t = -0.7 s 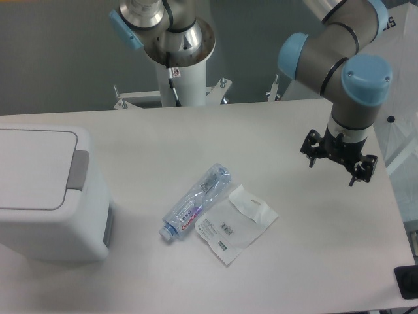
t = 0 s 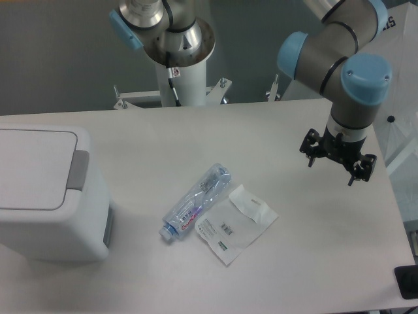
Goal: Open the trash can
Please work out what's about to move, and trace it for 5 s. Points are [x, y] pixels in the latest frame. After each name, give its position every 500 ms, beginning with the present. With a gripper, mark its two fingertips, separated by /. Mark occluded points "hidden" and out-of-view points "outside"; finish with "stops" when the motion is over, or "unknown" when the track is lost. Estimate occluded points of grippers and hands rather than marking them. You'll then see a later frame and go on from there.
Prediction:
gripper: [351, 182]/[314, 165] [340, 177]/[303, 162] [308, 186]/[270, 175] [260, 195]/[217, 187] [197, 191]/[149, 179] [145, 186]/[97, 168] [129, 184]/[82, 165] [128, 191]/[82, 172] [126, 193]/[80, 173] [149, 193]/[101, 175] [266, 188]/[220, 181]

